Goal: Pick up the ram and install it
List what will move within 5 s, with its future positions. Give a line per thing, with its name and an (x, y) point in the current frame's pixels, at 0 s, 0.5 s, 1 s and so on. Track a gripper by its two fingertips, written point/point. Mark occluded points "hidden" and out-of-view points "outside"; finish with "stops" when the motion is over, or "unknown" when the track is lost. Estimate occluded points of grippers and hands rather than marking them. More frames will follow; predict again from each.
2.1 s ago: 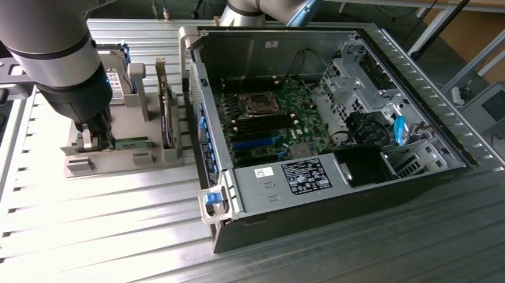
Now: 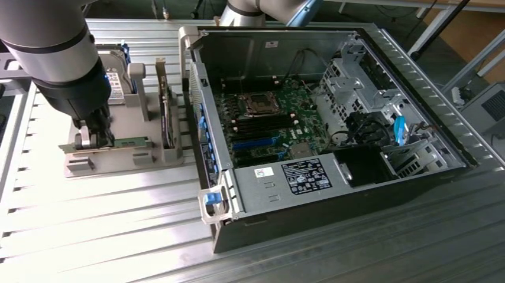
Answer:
green RAM stick: (105, 145) (104, 145) (103, 144) (102, 143) (101, 142) (101, 142) (101, 141) (100, 140) (100, 139) (98, 137) (97, 135)
black robot gripper: (104, 146)/(104, 143) (103, 145)/(103, 142) (103, 145)/(103, 141) (102, 144)/(102, 141) (102, 143)/(102, 140) (102, 142)/(102, 139) (102, 142)/(102, 139) (102, 141)/(102, 138) (101, 140)/(101, 137) stops

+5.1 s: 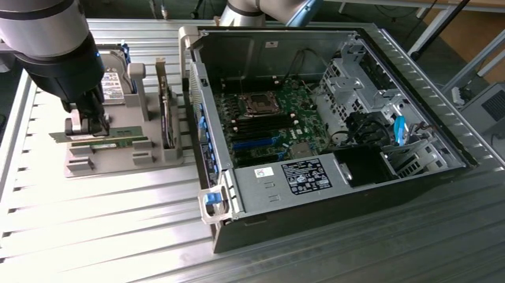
green RAM stick: (97, 134) (96, 133) (95, 131) (94, 129) (92, 126) (90, 123) (89, 120) (88, 117) (86, 114) (85, 112) (83, 109)
black robot gripper: (100, 136)/(100, 133) (99, 134)/(99, 131) (98, 132)/(98, 129) (97, 130)/(97, 127) (95, 127)/(95, 124) (94, 124)/(94, 121) (92, 122)/(92, 118) (91, 119)/(91, 116) (90, 116)/(90, 113) (88, 113)/(88, 110) (87, 110)/(87, 107)

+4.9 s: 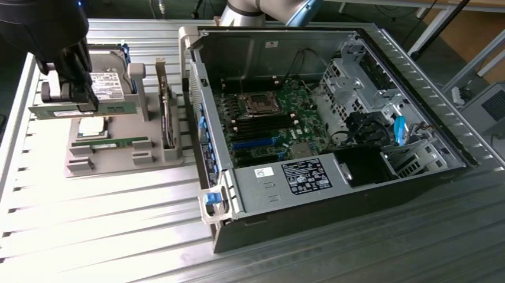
green RAM stick: (84, 110) (82, 107) (81, 104) (79, 101) (77, 98) (75, 96) (74, 93) (73, 91) (80, 91) (87, 91) (94, 90)
black robot gripper: (88, 111)/(88, 108) (86, 108)/(86, 105) (85, 105)/(85, 102) (83, 102)/(83, 99) (81, 99)/(81, 96) (80, 96)/(80, 93) (79, 94)/(79, 91) (77, 91)/(77, 88) (85, 91)/(85, 88) (93, 91)/(93, 87) (99, 90)/(99, 87)

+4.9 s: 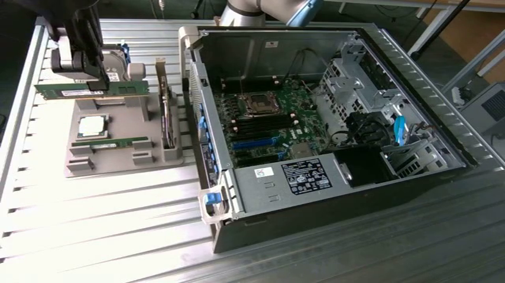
green RAM stick: (93, 90) (97, 90) (102, 90) (106, 90) (110, 90) (114, 90) (119, 90) (124, 90) (131, 90) (137, 90) (143, 90)
black robot gripper: (99, 90)/(99, 87) (103, 90)/(103, 87) (107, 90)/(107, 87) (111, 90)/(111, 87) (114, 90)/(114, 87) (118, 90)/(118, 87) (124, 90)/(124, 87) (130, 90)/(130, 87) (136, 90)/(136, 87) (142, 90)/(142, 87) (149, 90)/(149, 87)

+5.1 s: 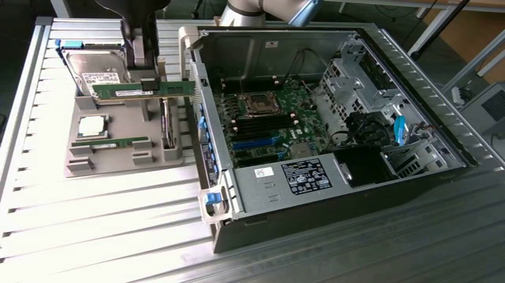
green RAM stick: (144, 90) (150, 90) (155, 90) (161, 90) (166, 90) (173, 90) (181, 89) (190, 89) (203, 88) (213, 88) (221, 87)
black robot gripper: (150, 90)/(150, 87) (156, 90)/(156, 87) (161, 90)/(161, 87) (167, 90)/(167, 87) (172, 90)/(172, 87) (179, 89)/(179, 86) (187, 89)/(187, 86) (197, 88)/(197, 85) (209, 87)/(209, 84) (220, 87)/(220, 84) (227, 86)/(227, 83)

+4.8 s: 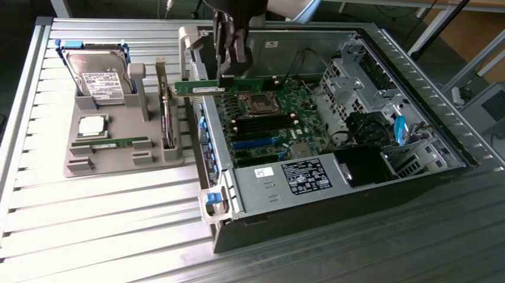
green RAM stick: (219, 87) (224, 87) (229, 86) (232, 86) (235, 86) (238, 86) (243, 86) (248, 86) (251, 85) (255, 85) (258, 85)
black robot gripper: (226, 86)/(226, 83) (230, 86)/(230, 83) (234, 86)/(234, 83) (238, 86)/(238, 83) (242, 86)/(242, 83) (246, 86)/(246, 82) (250, 85)/(250, 82) (255, 85)/(255, 82) (259, 85)/(259, 82) (262, 85)/(262, 81) (265, 84)/(265, 81)

